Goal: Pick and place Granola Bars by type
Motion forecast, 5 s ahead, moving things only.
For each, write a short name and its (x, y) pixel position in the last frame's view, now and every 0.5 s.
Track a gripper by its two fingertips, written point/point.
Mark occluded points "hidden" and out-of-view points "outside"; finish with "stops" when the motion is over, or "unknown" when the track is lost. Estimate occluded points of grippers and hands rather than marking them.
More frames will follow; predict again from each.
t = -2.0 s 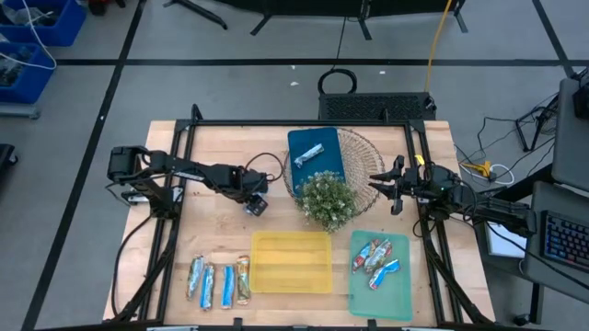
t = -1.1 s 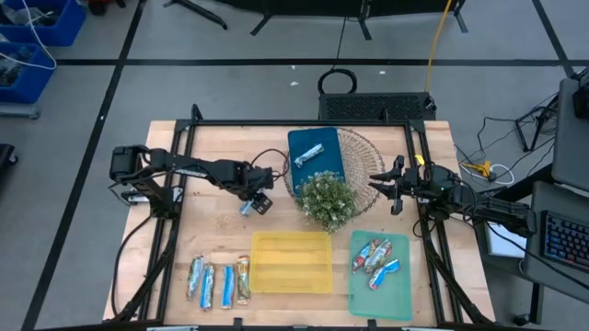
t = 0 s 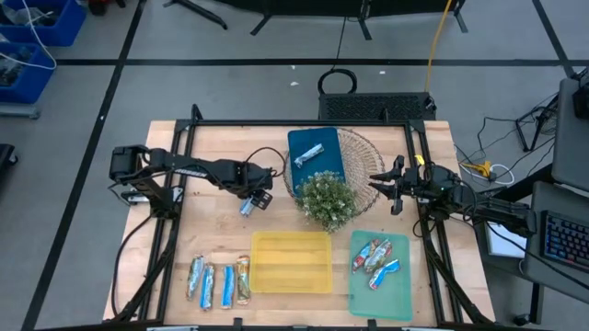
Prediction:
blue and white granola bar: (253, 202) (253, 202) (253, 201) (253, 201) (253, 201) (253, 201) (254, 199) (256, 190) (263, 172) (297, 152) (311, 151)
robot's left gripper: (247, 189)/(258, 196) (247, 190)/(257, 197) (247, 192)/(257, 200) (247, 192)/(257, 200) (247, 192)/(257, 200) (250, 196)/(254, 199) (252, 197)/(252, 197) (252, 196)/(252, 196) (266, 173)/(266, 173) (298, 150)/(298, 150) (309, 152)/(309, 152)

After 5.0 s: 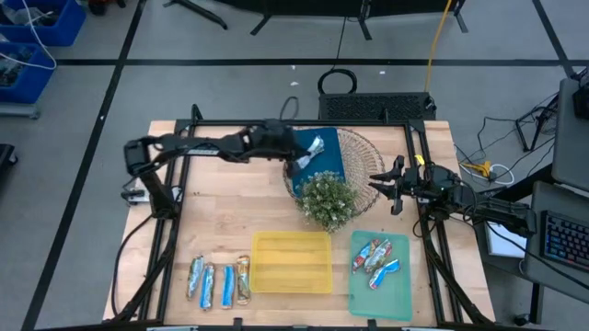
blue and white granola bar: (311, 151) (316, 156) (318, 160) stops
robot's left gripper: (309, 152)/(309, 152) (312, 155)/(313, 157) (312, 153)/(313, 157) (306, 149)/(308, 154) (299, 149)/(300, 153) (266, 167)/(267, 172) (241, 216)/(241, 218) (227, 257)/(229, 258) (201, 274)/(206, 275) (195, 276)/(200, 276) (194, 273)/(199, 273)

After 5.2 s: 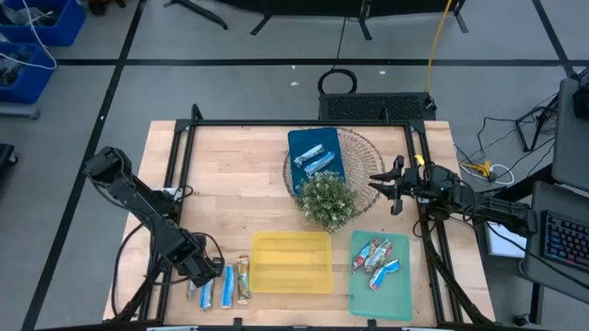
blue and brown granola bar: (194, 277) (196, 279) (196, 279) (197, 280) (197, 280) (197, 280) (197, 280) (200, 278) (207, 256) (215, 223) (218, 193)
robot's left gripper: (196, 274)/(201, 275) (211, 274)/(215, 275) (212, 274)/(217, 275) (198, 275)/(211, 279) (190, 280)/(207, 283) (183, 279)/(200, 282) (188, 280)/(202, 283) (200, 278)/(200, 278) (197, 259)/(197, 259) (215, 219)/(215, 219) (219, 193)/(219, 193)

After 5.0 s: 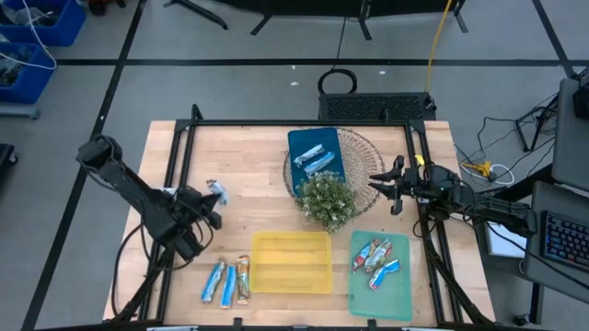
blue and brown granola bar: (218, 193) (214, 181) (222, 182) (249, 192) (260, 230) (278, 248) (284, 256) (286, 259) (290, 262) stops
robot's left gripper: (219, 193)/(219, 193) (217, 183)/(217, 183) (225, 184)/(225, 184) (253, 194)/(253, 194) (261, 232)/(261, 232) (283, 254)/(283, 254) (278, 256)/(278, 256) (278, 254)/(278, 258) (269, 258)/(267, 264) (244, 283)/(244, 284) (220, 294)/(220, 294)

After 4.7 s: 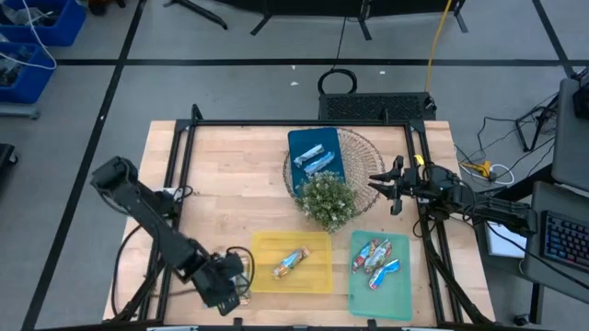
blue and brown granola bar: hidden (214, 280) (213, 279) (213, 257) (213, 237) (216, 238) (219, 238) (221, 237) (221, 236) (220, 236) (228, 221)
robot's left gripper: (237, 292)/(237, 293) (211, 295)/(211, 295) (207, 291)/(207, 291) (208, 261)/(209, 261) (214, 241)/(214, 242) (210, 237)/(212, 237) (204, 235)/(218, 234) (212, 234)/(223, 233) (214, 237)/(221, 237) (215, 231)/(217, 231) (228, 217)/(229, 218)

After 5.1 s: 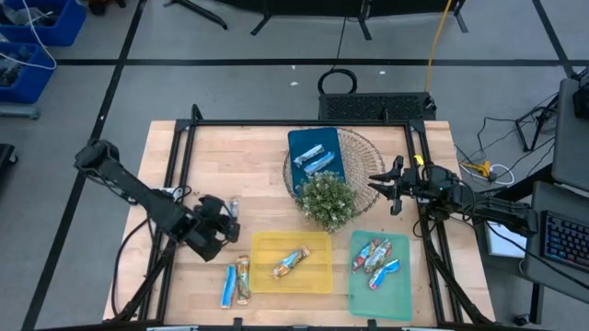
blue and brown granola bar: (230, 218) (268, 236) (275, 237) (280, 248) (275, 267) (271, 269) (273, 256) (274, 242) (278, 245) (281, 252) (280, 253)
robot's left gripper: (235, 217)/(235, 218) (272, 238)/(272, 239) (278, 239)/(278, 240) (285, 241)/(285, 242) (268, 283)/(268, 284) (283, 263)/(283, 264) (291, 216)/(291, 217) (286, 247)/(286, 248) (280, 250)/(280, 251) (278, 255)/(278, 257) (280, 249)/(280, 256)

